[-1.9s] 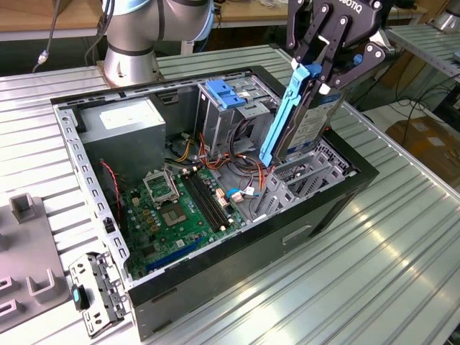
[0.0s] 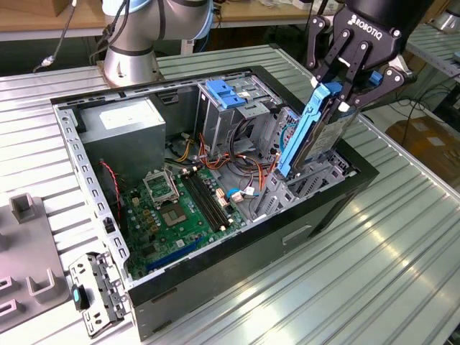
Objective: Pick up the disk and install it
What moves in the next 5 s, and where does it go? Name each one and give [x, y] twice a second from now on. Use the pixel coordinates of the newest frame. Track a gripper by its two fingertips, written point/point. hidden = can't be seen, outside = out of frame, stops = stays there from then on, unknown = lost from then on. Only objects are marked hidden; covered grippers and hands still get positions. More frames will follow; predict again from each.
hard disk in blue caddy: [328, 127] [326, 129] [325, 130] [323, 132] [322, 133] [321, 135] [320, 138] [318, 140] [314, 147] [297, 177] [290, 188]
gripper: [315, 107]/[329, 120] [311, 107]/[325, 120] [311, 110]/[325, 122] [310, 112]/[323, 125] [309, 115]/[322, 127] [308, 117]/[321, 129] [306, 119]/[319, 132] [305, 123]/[317, 135] [304, 125]/[316, 137] [304, 125]/[316, 137] [301, 122]/[319, 140]

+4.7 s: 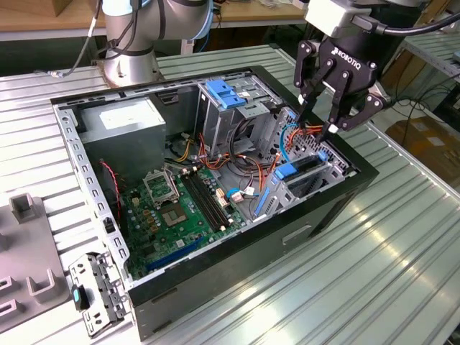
gripper: [304, 125]/[316, 137] [300, 123]/[319, 141] [298, 132]/[313, 146] [299, 141]/[305, 147] [300, 149]/[300, 149] [297, 154]/[297, 154] stops

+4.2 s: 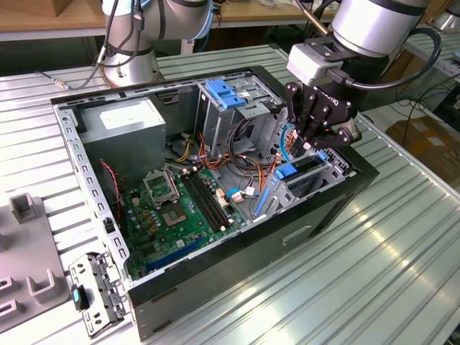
gripper: [296, 153]/[297, 154] [296, 153]/[297, 153] [296, 153]/[296, 153] [296, 153]/[296, 153] [296, 153]/[296, 153] [296, 153]/[296, 153] [301, 151]/[301, 151] [312, 146]/[312, 147] [316, 145]/[316, 145] stops

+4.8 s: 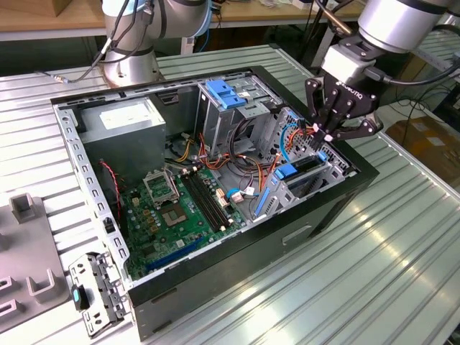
gripper: [316, 145]/[316, 145] [317, 145]/[318, 145] [322, 143]/[323, 143] [326, 141]/[326, 141] [327, 140]/[327, 140] [328, 135]/[329, 135] [329, 134]/[329, 134] [330, 133]/[330, 133] [331, 132]/[331, 133] stops

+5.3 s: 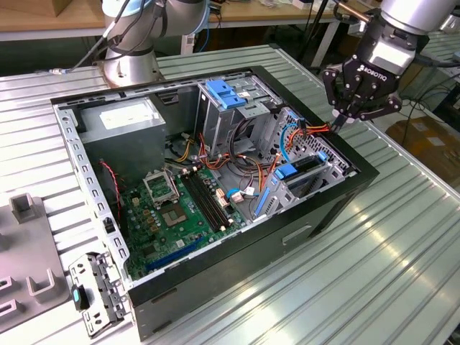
gripper: [334, 129]/[335, 129] [337, 127]/[337, 127] [337, 127]/[337, 127] [337, 127]/[337, 127] [337, 127]/[337, 127] [338, 125]/[338, 125] [336, 121]/[337, 121] [333, 121]/[338, 123] [329, 122]/[340, 126] [327, 124]/[338, 127] [324, 125]/[335, 128]

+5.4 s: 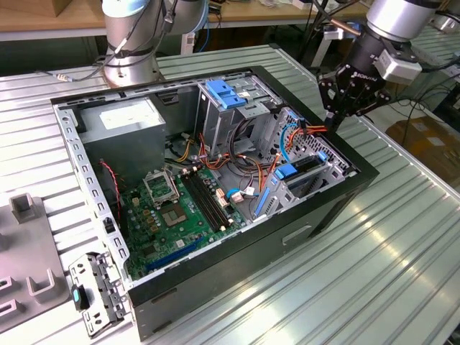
gripper: [324, 126]/[334, 128] [328, 125]/[332, 126] [329, 124]/[333, 124] [329, 124]/[333, 124] [327, 124]/[330, 125] [322, 126]/[326, 127] stops

